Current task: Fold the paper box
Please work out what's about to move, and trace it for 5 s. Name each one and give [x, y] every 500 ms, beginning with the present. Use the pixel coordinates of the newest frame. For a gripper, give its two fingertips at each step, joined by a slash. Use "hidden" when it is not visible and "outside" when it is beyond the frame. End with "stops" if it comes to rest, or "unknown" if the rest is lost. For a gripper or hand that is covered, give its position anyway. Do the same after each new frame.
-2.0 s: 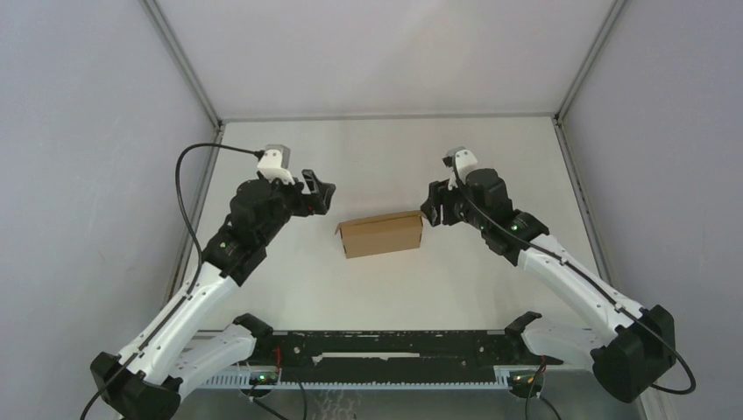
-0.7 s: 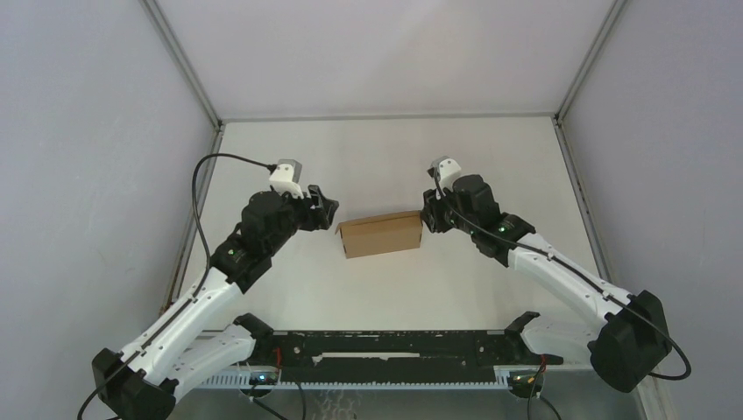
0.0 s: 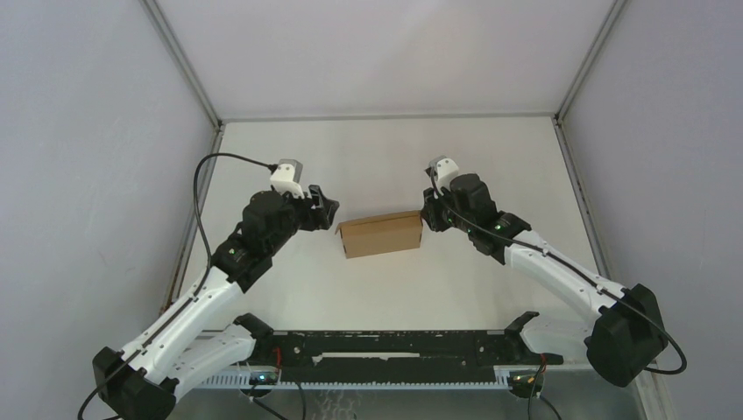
robot's left gripper: [314, 200]/[337, 202] [315, 200]/[337, 202] [324, 207]/[339, 210] [329, 218]/[340, 220] [331, 224]/[337, 225] stops

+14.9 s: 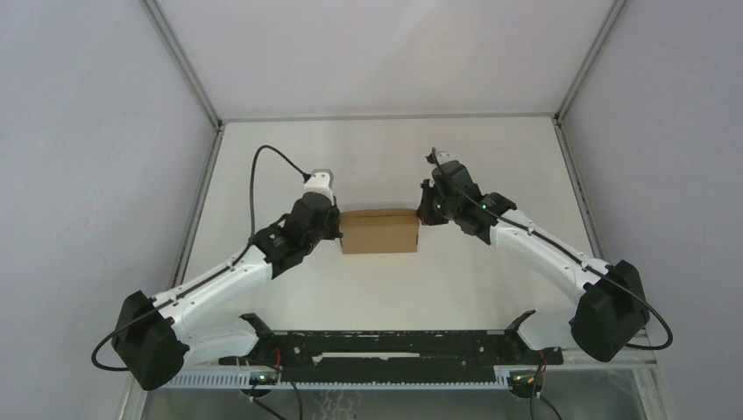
brown cardboard box: [380, 231] [380, 232] [380, 232] [380, 233] [383, 238] [385, 240] [388, 239] [391, 239] [393, 238] stops
robot's left gripper: [340, 218]/[340, 218] [340, 219]/[340, 219] [340, 218]/[340, 218] [340, 220]/[340, 220] [343, 223]/[343, 223] [347, 222]/[347, 222] [349, 222]/[349, 222] [351, 222]/[351, 222] [354, 222]/[354, 222] stops
robot's right gripper: [417, 215]/[417, 215] [417, 217]/[417, 217] [417, 216]/[417, 216] [417, 221]/[417, 221] [417, 234]/[422, 233] [414, 238]/[426, 236] [418, 233]/[430, 231] [419, 228]/[427, 227] [416, 225]/[424, 225] [419, 217]/[424, 217] [414, 221]/[419, 221]

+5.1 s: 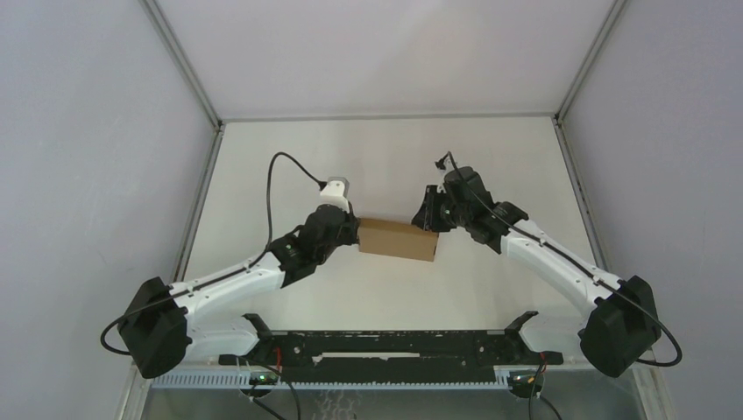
robot's right gripper: [413, 222]/[417, 222] [413, 223]/[416, 223] [412, 225]/[414, 225] [411, 226]/[413, 225] [409, 225]/[411, 224] [407, 224]/[409, 223] [406, 222]/[408, 222] [408, 225]/[414, 224] [405, 222]/[413, 221] [399, 221]/[408, 219] [395, 228]/[399, 226]

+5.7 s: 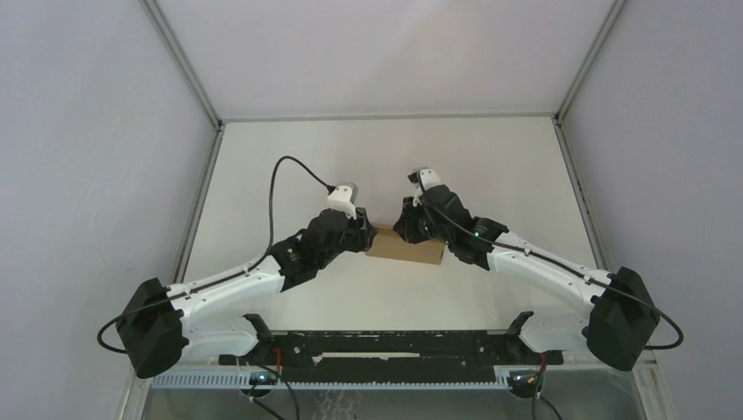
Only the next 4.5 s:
robot's left gripper: [364, 228]/[376, 230] [363, 230]/[369, 231] [361, 234]/[375, 236] [361, 238]/[374, 240] [364, 235]/[376, 237] [367, 225]/[377, 226] [387, 210]/[395, 211] [396, 210]/[403, 210] [391, 212]/[397, 212] [383, 214]/[384, 214]
robot's right gripper: [395, 227]/[397, 227] [393, 226]/[395, 226] [391, 227]/[393, 226] [396, 226]/[401, 225] [415, 215]/[424, 215] [413, 212]/[422, 212] [412, 226]/[420, 226] [419, 238]/[427, 239] [426, 223]/[436, 225] [416, 198]/[426, 198]

